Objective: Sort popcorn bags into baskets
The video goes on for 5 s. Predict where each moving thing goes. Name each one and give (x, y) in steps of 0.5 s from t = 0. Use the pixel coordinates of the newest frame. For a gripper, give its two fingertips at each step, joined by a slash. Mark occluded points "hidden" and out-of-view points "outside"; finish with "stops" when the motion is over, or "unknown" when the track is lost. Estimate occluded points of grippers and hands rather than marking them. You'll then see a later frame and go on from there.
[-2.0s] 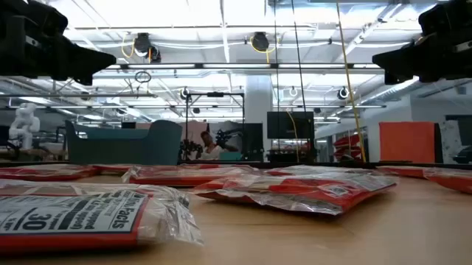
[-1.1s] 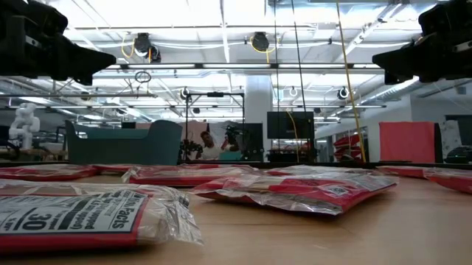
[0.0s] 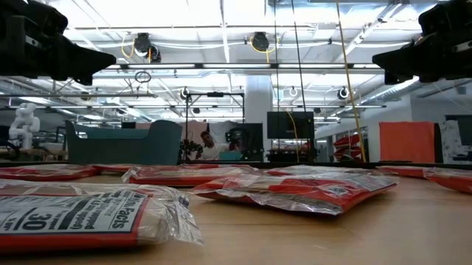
robot's left gripper: (116, 61)/(114, 60) (116, 61)/(114, 60) (116, 61)/(114, 60) (116, 61)/(114, 60) (116, 61)/(114, 60) (116, 61)/(114, 60) (116, 61)/(114, 60) (116, 61)/(114, 60) (116, 61)/(114, 60) (116, 61)/(114, 60) (115, 40)/(113, 38)
robot's right gripper: (377, 68)/(377, 68) (377, 68)/(377, 68) (377, 68)/(377, 68) (377, 68)/(377, 68) (375, 68)/(375, 68) (374, 60)/(374, 60) (376, 49)/(376, 49) (356, 17)/(356, 17) outside outside outside

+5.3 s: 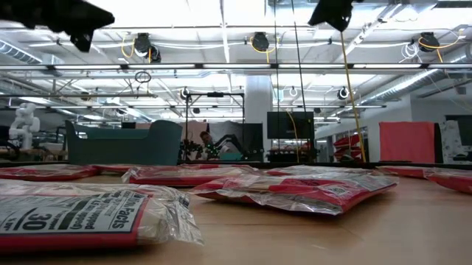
red popcorn bag: (420, 172) (420, 172) (420, 172) (421, 172) (424, 170) (405, 157) (381, 141) (365, 129) (360, 124) (348, 112) (313, 87)
robot's left gripper: (117, 21)/(115, 18) (142, 23)/(140, 21) (181, 30)/(179, 28) (204, 35)/(202, 34) (206, 38)/(205, 37) (206, 36)/(205, 35) (225, 40)/(220, 35) (270, 74)/(265, 80) (324, 106)/(326, 116) (326, 114)/(326, 116) (291, 66)/(291, 68)
robot's right gripper: (310, 24)/(310, 24) (342, 57)/(342, 59) (430, 110)/(420, 111) (454, 162)/(439, 153) (442, 174)/(436, 169) (383, 145)/(383, 145) (346, 102)/(346, 102) (332, 81)/(332, 81) (329, 77)/(329, 77) (317, 43)/(316, 45) (326, 28)/(326, 28)

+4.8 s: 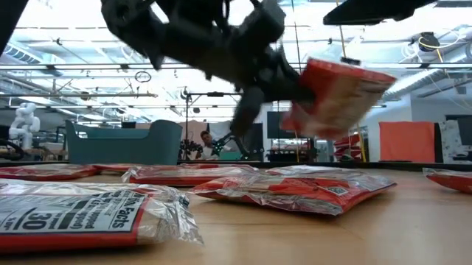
red popcorn bag: (338, 99) (276, 68) (237, 20) (235, 10) (235, 3) (235, 3) (236, 14) (238, 27) (238, 27) (239, 12) (239, 11)
robot's left gripper: (311, 87)/(310, 90) (254, 62)/(253, 64) (210, 2)/(208, 6) outside outside outside/(186, 5) (185, 6)/(187, 3) (202, 1)/outside (226, 26)/(227, 11) (237, 13)/(240, 0) (240, 0)/outside
robot's right gripper: (327, 18)/(324, 21) (326, 43)/(327, 47) (291, 34)/(294, 55) (242, 5)/(241, 48) outside/(233, 21) outside (244, 7)/(244, 11) (243, 19)/(244, 22) (241, 23)/(242, 26) outside/(249, 1) outside/(248, 1)

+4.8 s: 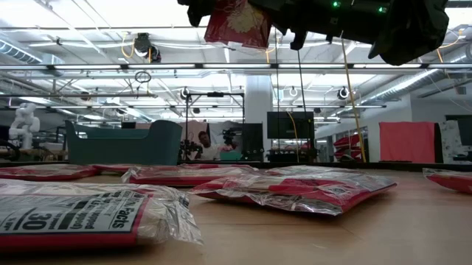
red popcorn bag: (239, 12) (238, 11) (240, 8) (214, 20) (188, 32) (158, 58) (126, 95) (108, 118) (109, 123) (110, 130) (113, 139)
robot's left gripper: (240, 5)/outside outside outside outside (196, 18)/(196, 16) (142, 56)/(143, 55) (114, 89)/(116, 89) (110, 110)/(112, 111) (107, 114)/(109, 115) (109, 121)/(112, 121) (114, 135)/(117, 136)
robot's right gripper: outside/(249, 1) outside outside outside (248, 13)/(257, 25) (242, 42)/(253, 50) (242, 48)/(252, 55) (242, 59)/(252, 65) stops

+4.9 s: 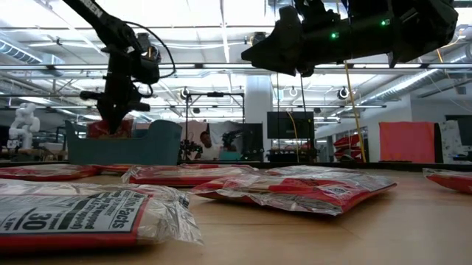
red popcorn bag: (110, 140) (124, 134) (137, 128) (167, 136) (150, 129) (131, 125) (126, 127) (119, 136) (115, 142) stops
red popcorn bag: (218, 171) (218, 171) (218, 171) (228, 171) stops
teal plastic basket: (123, 145) (122, 145) (122, 144) (145, 144) (152, 144) (150, 144) (150, 144) (146, 144) (143, 144) stops
robot's left gripper: (109, 133)/(112, 133) (139, 134)/(142, 134) (132, 116)/(135, 116) (174, 133)/(176, 133) (151, 122)/(154, 122) (130, 114)/(133, 114) (127, 117)/(130, 118) (117, 131)/(120, 132) (107, 131)/(118, 136) (102, 126)/(115, 133) (121, 107)/(131, 111)
robot's right gripper: (242, 57)/(251, 63) (242, 60)/(252, 67) (243, 64)/(252, 70) (243, 62)/(252, 69) (243, 63)/(252, 71) (244, 70)/(253, 76) (244, 66)/(253, 74) stops

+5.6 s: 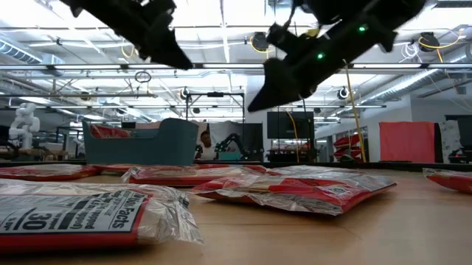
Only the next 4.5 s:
red popcorn bag: (230, 171) (230, 171) (230, 171) (230, 171) (229, 171) (237, 160) (240, 150) (242, 142) (245, 140) (254, 139)
robot's left gripper: (191, 67)/(194, 66) (185, 71)/(186, 69) (176, 75)/(177, 72) (176, 77)/(176, 74) (174, 79)/(175, 76) (170, 86)/(171, 83) (180, 87)/(179, 86) (211, 117)/(214, 127) (233, 132)/(240, 146) (230, 130)/(240, 145)
robot's right gripper: (250, 111)/(260, 109) (248, 116)/(255, 112) (252, 156)/(260, 151) (256, 175)/(264, 168) (259, 174)/(259, 174) (253, 147)/(253, 147) (253, 103)/(253, 103) (249, 102)/(249, 102) (245, 97)/(245, 97) (244, 97)/(244, 97)

